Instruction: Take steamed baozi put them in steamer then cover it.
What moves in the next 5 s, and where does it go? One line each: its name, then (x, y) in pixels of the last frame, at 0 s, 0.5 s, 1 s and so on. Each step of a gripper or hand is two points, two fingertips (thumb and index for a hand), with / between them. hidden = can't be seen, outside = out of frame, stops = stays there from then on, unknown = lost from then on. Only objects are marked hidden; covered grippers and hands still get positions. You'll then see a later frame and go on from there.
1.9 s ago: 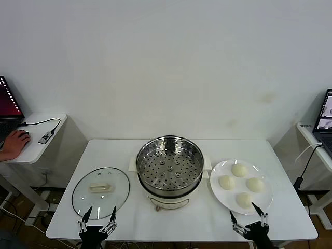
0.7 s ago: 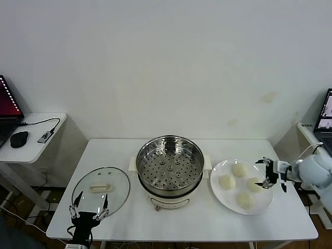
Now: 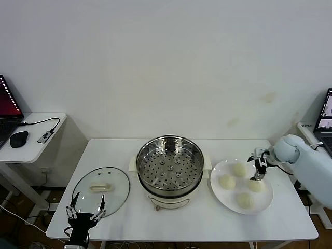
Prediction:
white baozi: (240, 170) (240, 170) (241, 164) (242, 159) (239, 148) (207, 133) (181, 142) (170, 148) (168, 149) stops
robot's left gripper: (80, 192)/(104, 195) (78, 192)/(103, 195) (78, 192)/(103, 195) (77, 192)/(102, 194) (79, 190)/(103, 193) (75, 191)/(100, 192) (73, 190)/(98, 190) (72, 190)/(97, 191) (72, 190)/(97, 191) (74, 188)/(99, 189) (76, 185)/(100, 187)
robot's right gripper: (248, 162)/(249, 179) (245, 163)/(246, 178) (243, 164)/(244, 176) (246, 161)/(247, 172) (236, 133)/(238, 145) (199, 125)/(204, 138) (174, 139)/(183, 148) (165, 144)/(176, 150) (163, 140)/(180, 149) (193, 128)/(205, 145) (232, 147)/(240, 166)

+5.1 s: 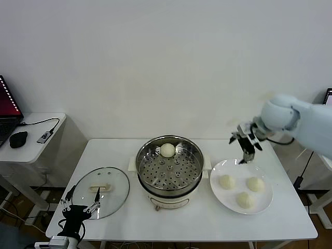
white baozi: (227, 182) (227, 182) (227, 182) (228, 181) (232, 175) (227, 148) (190, 144) (162, 154) (154, 162) (153, 163) (152, 164)
human hand: outside outside outside (3, 149)/(10, 149) (11, 159)/(18, 158) (11, 159)/(18, 158) outside outside outside outside outside
robot's left gripper: (76, 185)/(100, 187) (74, 187)/(98, 189) (72, 188)/(97, 189) (73, 188)/(97, 189) (72, 187)/(97, 189) (73, 184)/(98, 186) (70, 183)/(95, 185) stops
robot's right gripper: (235, 152)/(242, 171) (238, 167)/(243, 186) (228, 172)/(233, 190) (227, 176)/(231, 190) (234, 168)/(237, 181) (223, 139)/(225, 153) (185, 139)/(187, 153) (162, 149)/(163, 163) (154, 156)/(155, 170) (160, 148)/(161, 167) (201, 145)/(207, 164)

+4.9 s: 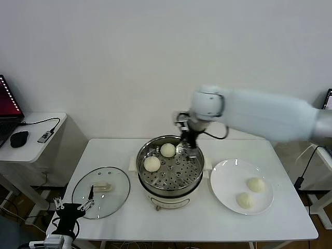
white baozi: (245, 200) (245, 200) (245, 200) (245, 200) (245, 200) (248, 196) (235, 164) (209, 147) (182, 159) (171, 170) (168, 175)
robot's right gripper: (191, 143)/(196, 162) (235, 162)/(242, 181) (249, 183)/(257, 203) (248, 191)/(254, 210) (245, 193)/(250, 208) (248, 191)/(252, 203) (243, 154)/(246, 166) (200, 139)/(205, 151) (172, 155)/(182, 165) (162, 167)/(175, 173) (163, 175)/(176, 178)

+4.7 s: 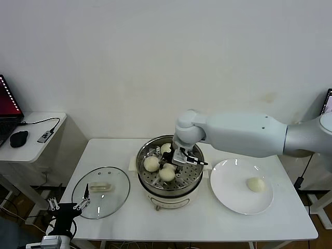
white baozi: (255, 185) (255, 185) (255, 185) (255, 185) (255, 185) (255, 185) (255, 185) (255, 185) (256, 180) (258, 171) (243, 149)
robot's right gripper: (162, 171)/(175, 175) (162, 175)/(178, 179) (168, 159)/(188, 167) (210, 143)/(224, 160) (249, 160)/(257, 179) (266, 172)/(272, 191) (261, 175)/(267, 193) (257, 177)/(262, 193) (256, 178)/(261, 191) (261, 171)/(265, 184) (242, 143)/(246, 156)

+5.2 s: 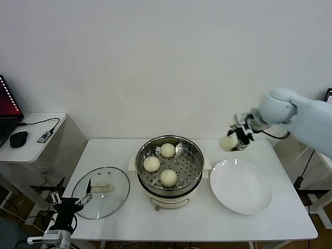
white baozi: (228, 143) (194, 148) (190, 154) (186, 159) (184, 163) stops
robot's left gripper: (65, 177)/(91, 178) (63, 179)/(89, 180) (62, 179)/(88, 180) (62, 179)/(88, 180) (63, 178)/(89, 179) (65, 178)/(91, 178) (67, 180)/(92, 179) (65, 181)/(89, 187) (82, 184)/(93, 196) (89, 178)/(94, 190) (94, 172)/(97, 184)
robot's right gripper: (227, 137)/(230, 151) (195, 142)/(197, 156) (186, 153)/(188, 166) (187, 152)/(188, 169) (191, 146)/(191, 165) (196, 138)/(188, 157) (219, 140)/(202, 153) (269, 171)/(246, 175) (295, 189)/(270, 188) (301, 200)/(275, 197) (302, 204)/(276, 201)

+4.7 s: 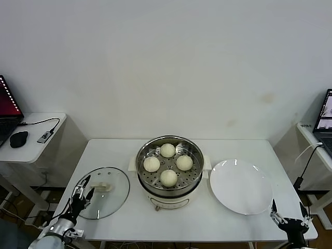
glass lid with cream handle: (101, 193) (101, 193) (101, 193) (100, 191) (96, 181) (92, 170) (103, 163) (134, 159) (160, 157) (170, 160) (170, 162)
robot's left gripper: (90, 175)/(95, 187) (96, 171)/(99, 183) (97, 167)/(100, 180) (98, 172)/(99, 177) (94, 172)/(95, 173) (80, 157)/(81, 158) (97, 137)/(98, 139) (131, 132)/(131, 134) (158, 134)/(158, 135) (168, 136)/(168, 138) (168, 139)/(168, 141)
robot's right gripper: (300, 202)/(275, 199) (302, 205)/(276, 202) (300, 206)/(275, 203) (300, 207)/(275, 204) (295, 205)/(269, 203) (287, 202)/(262, 202) (278, 199)/(254, 201) (271, 197)/(247, 199) (267, 197)/(245, 200) (265, 197)/(243, 200) (263, 198)/(241, 201)

